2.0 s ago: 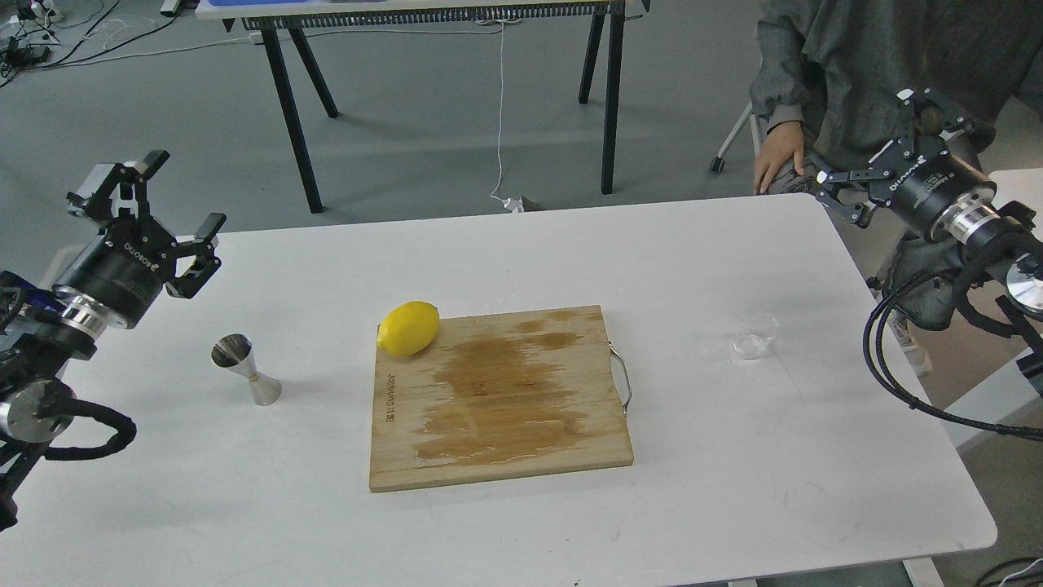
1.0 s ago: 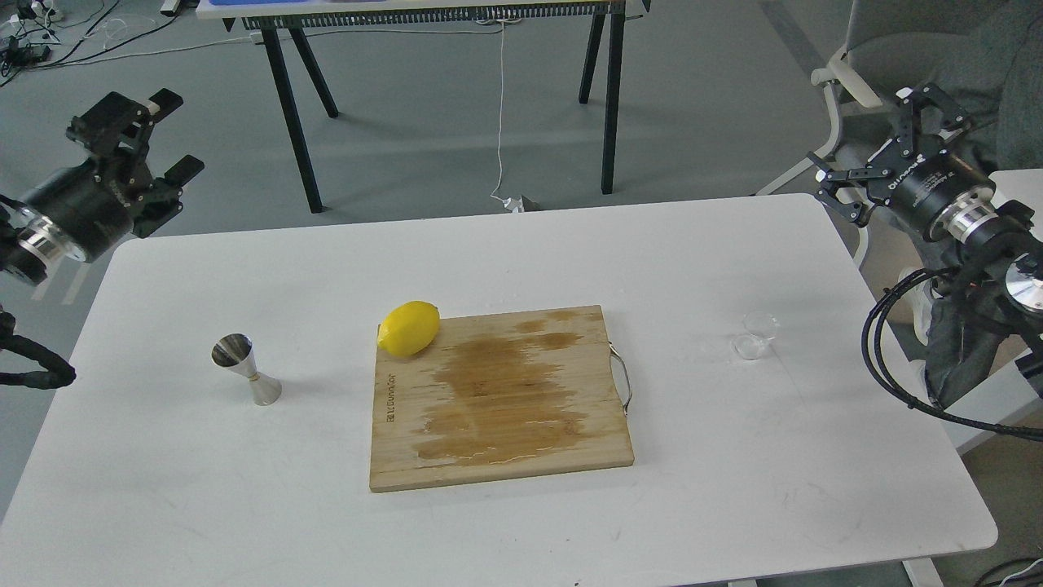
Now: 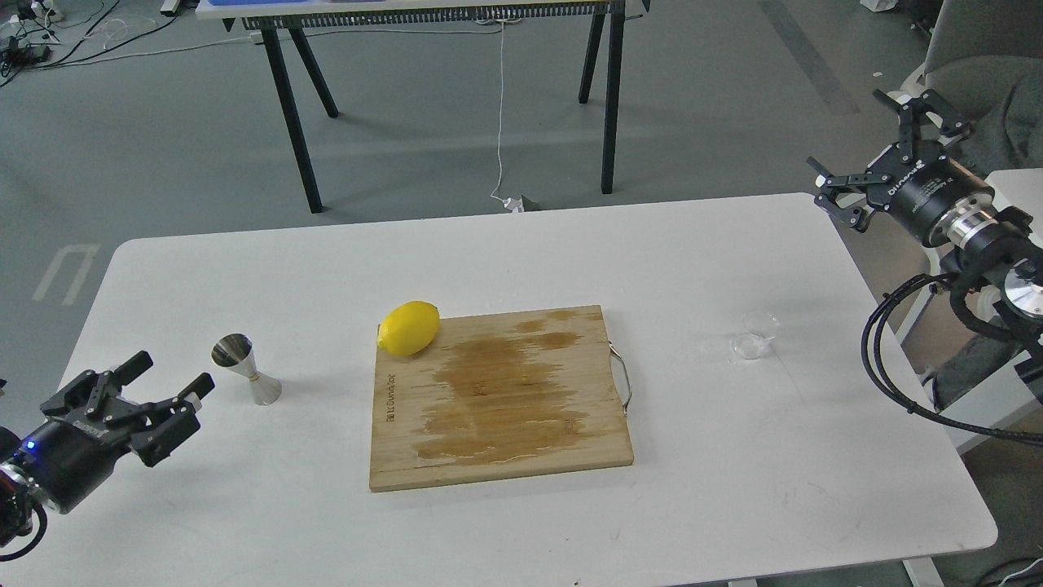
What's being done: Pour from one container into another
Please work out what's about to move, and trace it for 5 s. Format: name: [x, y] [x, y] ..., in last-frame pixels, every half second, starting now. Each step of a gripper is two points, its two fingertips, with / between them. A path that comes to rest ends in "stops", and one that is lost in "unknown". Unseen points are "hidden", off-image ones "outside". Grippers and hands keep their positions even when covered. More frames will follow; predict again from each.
steel jigger: [246, 369] [246, 369] [246, 369] [246, 369] [312, 329] [397, 280] [481, 287] [494, 328] [489, 347] [487, 365] [495, 375]
left gripper: [147, 357]/[209, 382] [179, 391]/[239, 406] [218, 372]/[275, 385] [225, 354]/[290, 358] [293, 319]/[349, 320] [379, 274]/[430, 273] [461, 284]/[512, 284] [473, 322]/[524, 323] [468, 338]/[520, 343] [458, 342]/[521, 355] [458, 362]/[535, 395]
right gripper: [808, 158]/[875, 91] [813, 155]/[880, 88] [815, 155]/[880, 86] [812, 158]/[879, 89] [819, 151]/[885, 82] [826, 144]/[890, 74] [827, 152]/[883, 78] [824, 200]/[880, 133] stops

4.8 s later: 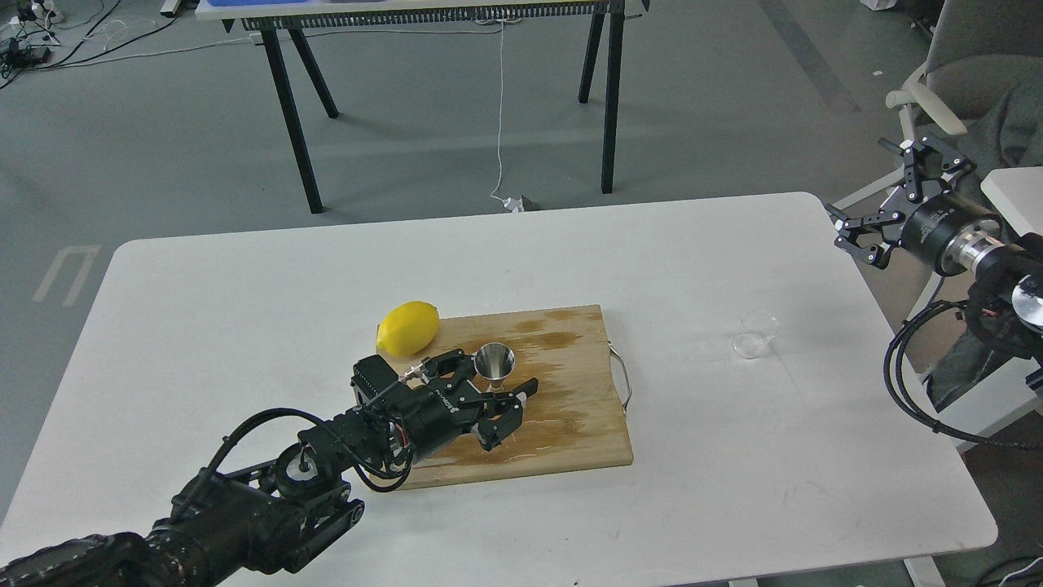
left gripper: [460, 355]/[535, 385] [455, 373]/[536, 412] [437, 370]/[497, 410] [384, 334]/[431, 366] [242, 190]/[258, 243] [211, 172]/[224, 231] [211, 188]/[227, 248] [210, 197]/[229, 256] [212, 202]/[232, 260] [217, 207]/[235, 266] [218, 211]/[236, 270]
right gripper: [825, 204]/[878, 140] [825, 204]/[880, 140] [824, 204]/[879, 140] [825, 204]/[878, 140] [747, 205]/[801, 146] [755, 246]/[815, 201] [787, 297]/[853, 269] [784, 344]/[848, 323] [764, 360]/[825, 340] [746, 349]/[807, 330] [729, 340]/[789, 322]

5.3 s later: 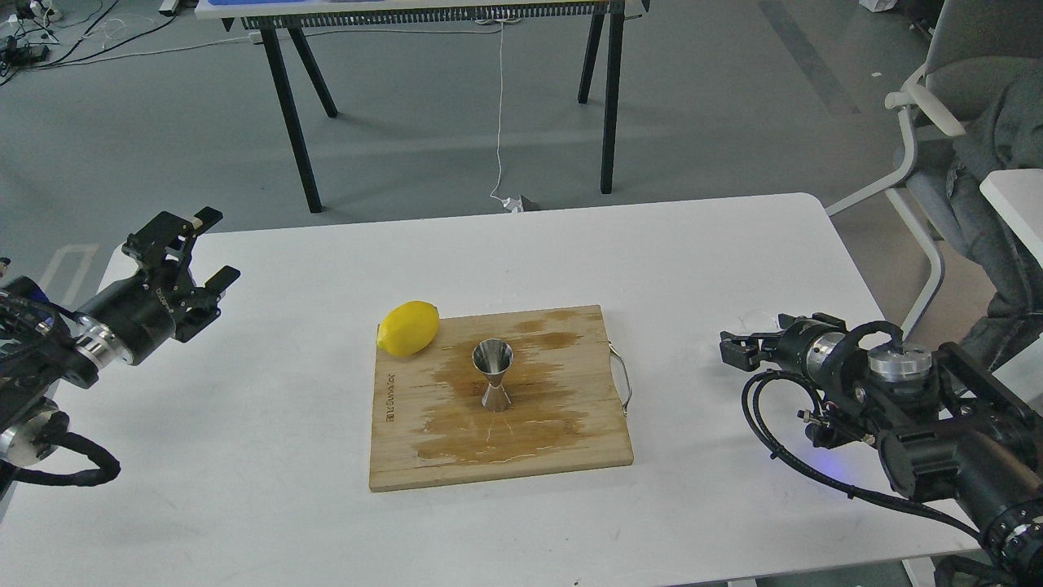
small clear glass cup: [755, 336] [751, 336] [742, 338] [635, 256] [516, 267] [481, 300] [481, 295] [480, 301] [484, 312] stops
left gripper: [218, 214]/[236, 272] [218, 217]/[236, 276] [215, 218]/[231, 277] [216, 227]/[232, 285] [229, 242]/[247, 300] [253, 255]/[271, 312] [251, 257]/[267, 314] stops
right gripper: [720, 336]/[779, 318] [724, 333]/[766, 318] [719, 333]/[753, 320] [618, 266]/[642, 230] [515, 289]/[506, 236] [476, 315]/[470, 277] [464, 300]/[482, 281] [457, 301]/[486, 290] [460, 314]/[489, 303] [460, 312]/[489, 302] [467, 322]/[479, 311]

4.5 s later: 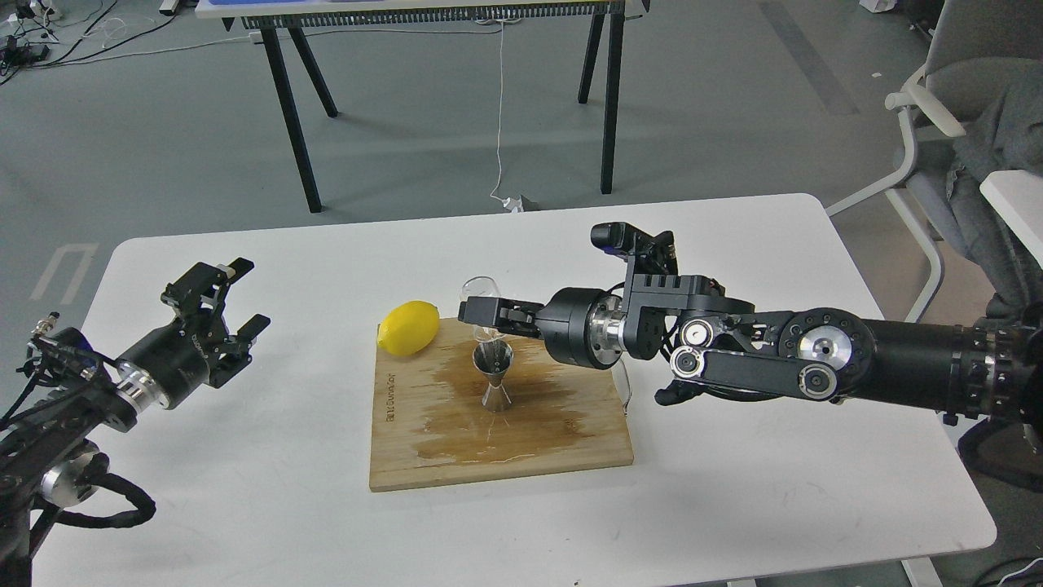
small clear glass cup: [482, 308] [486, 312] [489, 313] [503, 280] [584, 220] [726, 303] [773, 340] [775, 348] [777, 357] stops
right gripper: [460, 311]/[489, 302] [468, 323]/[478, 312] [474, 329]/[469, 318] [490, 296]/[485, 276] [569, 229]/[580, 193] [707, 297]/[739, 286] [752, 327]/[792, 325] [753, 336]/[798, 335] [752, 346]/[811, 347] [751, 335]/[823, 337] [743, 281]/[814, 268]

